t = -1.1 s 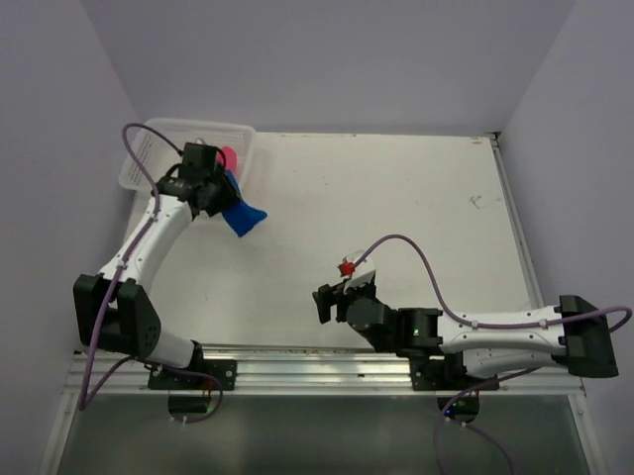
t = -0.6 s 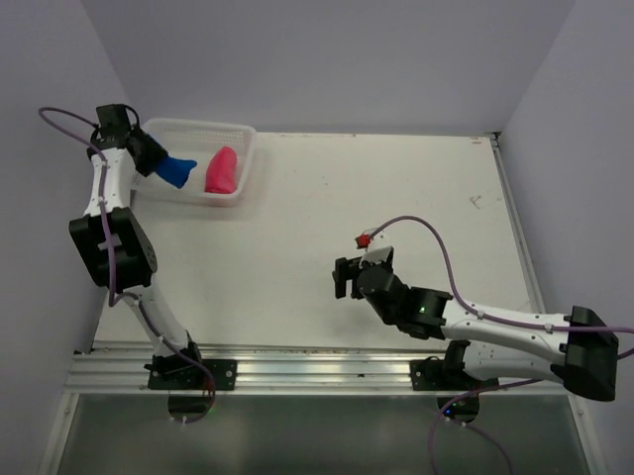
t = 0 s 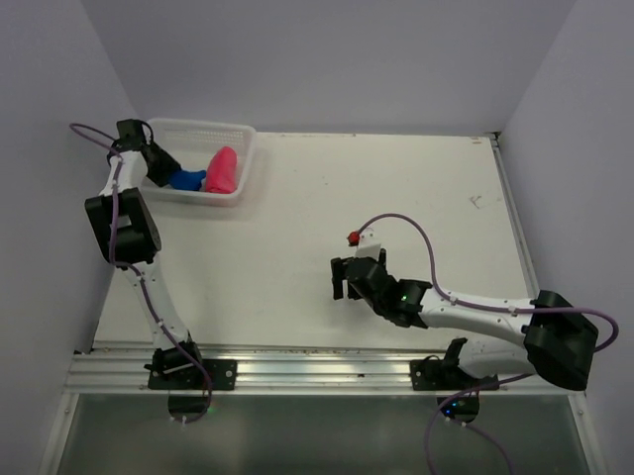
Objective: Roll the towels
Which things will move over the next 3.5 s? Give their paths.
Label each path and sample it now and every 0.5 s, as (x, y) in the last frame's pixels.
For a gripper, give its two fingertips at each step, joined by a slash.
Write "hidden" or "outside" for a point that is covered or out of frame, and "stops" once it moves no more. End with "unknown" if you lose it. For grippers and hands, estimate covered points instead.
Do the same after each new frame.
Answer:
robot's left gripper: (173, 180)/(181, 171) (173, 186)/(185, 172) (169, 191)/(187, 169) (168, 188)/(186, 165) (164, 182)/(182, 158) (147, 164)/(169, 140) (198, 177)/(231, 166) (217, 202)/(251, 199)
robot's right gripper: (333, 279)/(361, 272) (331, 276)/(359, 270) (329, 274)/(359, 268) (330, 272)/(361, 266) (334, 267)/(365, 263) (340, 253)/(370, 251) (363, 182)/(396, 184) (390, 198)/(426, 202)

